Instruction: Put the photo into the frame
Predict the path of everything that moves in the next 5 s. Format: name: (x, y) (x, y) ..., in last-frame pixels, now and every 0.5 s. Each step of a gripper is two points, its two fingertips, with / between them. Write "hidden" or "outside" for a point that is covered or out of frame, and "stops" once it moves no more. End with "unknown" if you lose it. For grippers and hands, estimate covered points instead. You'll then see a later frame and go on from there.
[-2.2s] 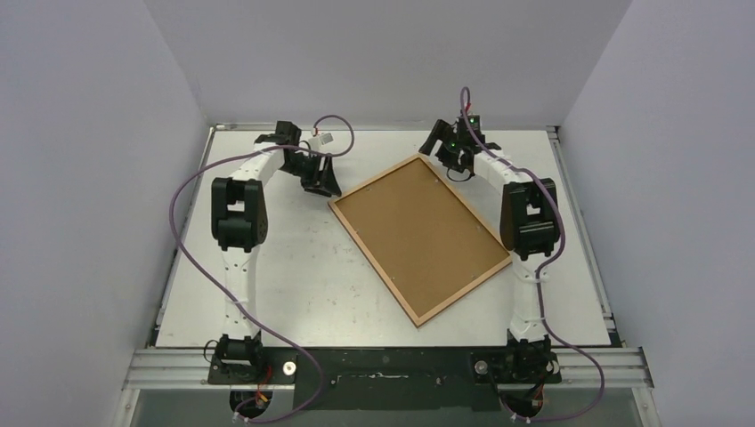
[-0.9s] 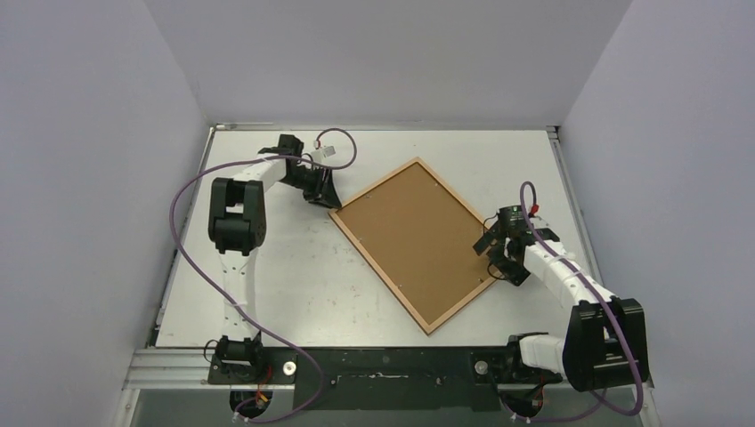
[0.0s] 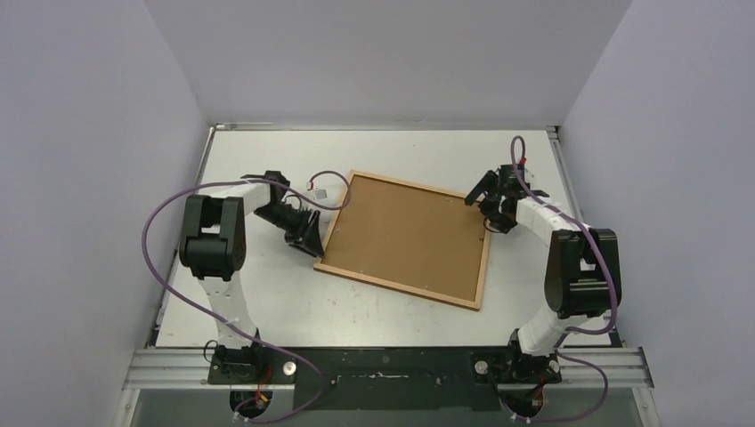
robot's left gripper: (318, 255)/(324, 255) (310, 232)/(315, 231) (322, 241)/(326, 240) (323, 241)/(326, 240) (324, 241)/(326, 240) (324, 241)/(326, 240) (324, 241)/(326, 240) (314, 229)/(320, 226) (334, 205)/(344, 205) (341, 212)/(351, 213) (343, 210)/(354, 212)
robot's right gripper: (467, 204)/(490, 223) (407, 198)/(432, 214) (337, 213)/(359, 228) (324, 216)/(345, 231) (315, 217)/(337, 232) (312, 219)/(336, 232) (310, 217)/(335, 230) (354, 189)/(378, 200) (446, 156)/(471, 169) (467, 174)/(492, 188) (446, 180)/(471, 194)

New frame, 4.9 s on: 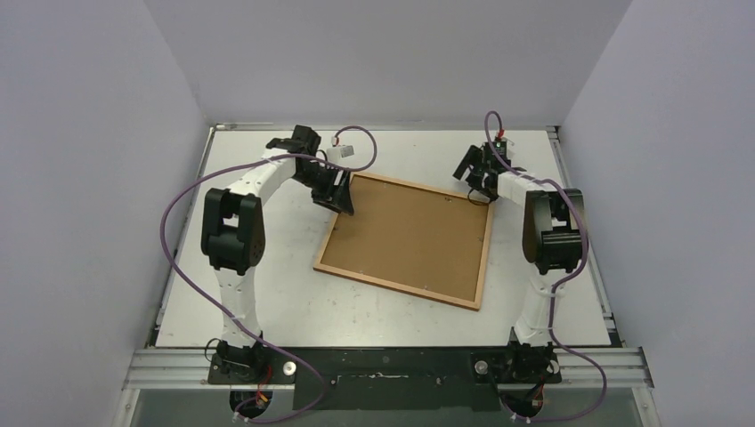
wooden picture frame with photo: (409, 236) (399, 249) (384, 265) stops
robot's left gripper: (342, 211)/(353, 213) (342, 209)/(354, 211) (345, 214)/(356, 219) (372, 210)/(380, 225) (405, 207)/(408, 228) (425, 216)/(427, 238) (429, 213)/(429, 236) (437, 212)/(433, 234) (436, 216)/(431, 239) stops
robot's right gripper: (456, 177)/(480, 191) (433, 195)/(458, 208) (401, 208)/(424, 221) (456, 206)/(479, 225) (454, 219)/(473, 239) (448, 216)/(465, 237) (446, 215)/(462, 236) stops

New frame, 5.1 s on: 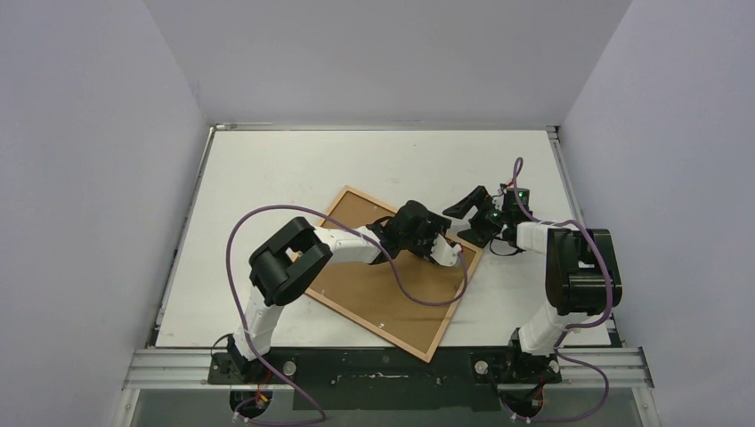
robot's right gripper: (444, 213)/(458, 234) (443, 214)/(457, 234) (441, 212)/(455, 233) (440, 211)/(454, 232) (445, 211)/(461, 232) (468, 238)/(486, 260) (459, 238)/(476, 260) stops

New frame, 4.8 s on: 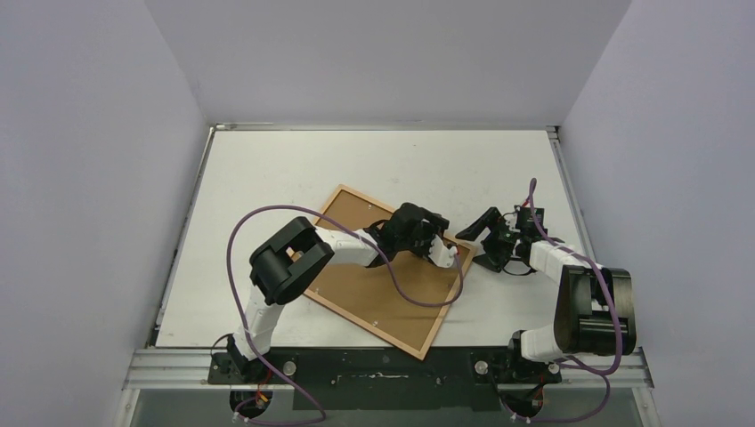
wooden picture frame with photo: (379, 264) (379, 264) (379, 263) (379, 263) (378, 263) (378, 262) (376, 262) (376, 262) (376, 262) (374, 254) (370, 244)
robot's left gripper: (440, 216)/(435, 238) (434, 211)/(430, 233) (436, 212)/(431, 233) (439, 213)/(433, 234) (441, 212)/(435, 233) (410, 191)/(408, 215) (341, 197)/(345, 223) (327, 259)/(321, 288) (327, 291)/(317, 313) (329, 292)/(325, 302) (329, 289)/(328, 294)
robot's right gripper: (457, 237)/(473, 259) (456, 237)/(473, 259) (456, 237)/(473, 259) (456, 237)/(472, 259) (455, 236)/(471, 258) (457, 240)/(475, 262) (454, 236)/(480, 253) (441, 269)/(472, 281) (438, 259)/(470, 270) (441, 242)/(472, 252) (437, 239)/(469, 239)

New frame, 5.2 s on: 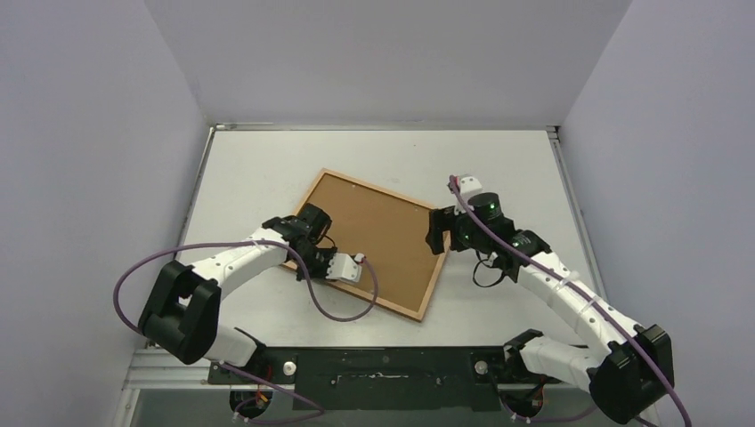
wooden picture frame with photo: (368, 239) (348, 227) (347, 225) (347, 223) (342, 219) (320, 193) (329, 152) (375, 157) (369, 193) stops
robot's left gripper: (322, 275)/(321, 280) (313, 267)/(312, 272) (310, 261)/(309, 266) (310, 261)/(308, 266) (309, 239)/(305, 261) (248, 132)/(267, 161) (215, 126)/(243, 144) (233, 151)/(258, 163) (259, 178)/(282, 189) (281, 204)/(301, 209) (294, 203)/(310, 206)
robot's right gripper: (427, 239)/(458, 229) (393, 290)/(411, 257) (402, 302)/(413, 269) (394, 282)/(401, 258) (391, 273)/(393, 266) (359, 246)/(363, 238) (369, 167)/(377, 160) (437, 140)/(444, 141) (441, 241)/(445, 243) (429, 196)/(445, 199) (419, 204)/(431, 205)

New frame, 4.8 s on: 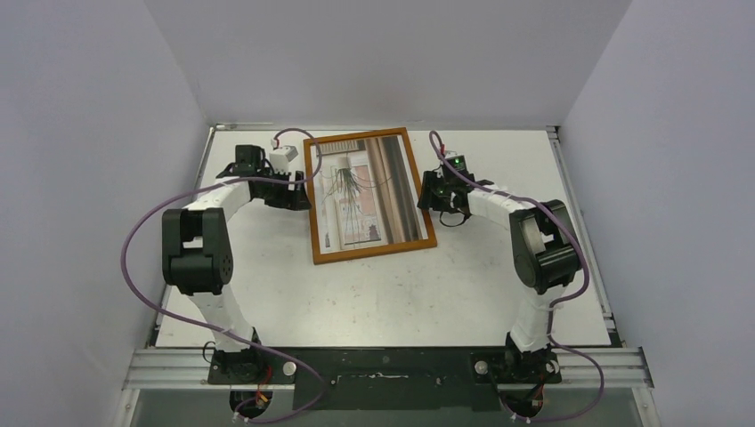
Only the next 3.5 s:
robot's left gripper: (293, 203)/(311, 206) (302, 211)/(314, 213) (310, 220)/(323, 223) (243, 201)/(270, 199) (245, 228)/(275, 224) (251, 215)/(284, 214) stops
robot's right gripper: (420, 205)/(435, 206) (423, 220)/(430, 220) (422, 230)/(449, 232) (498, 197)/(527, 212) (512, 198)/(541, 214) (514, 210)/(544, 224) (492, 213)/(524, 219) (493, 213)/(525, 218)

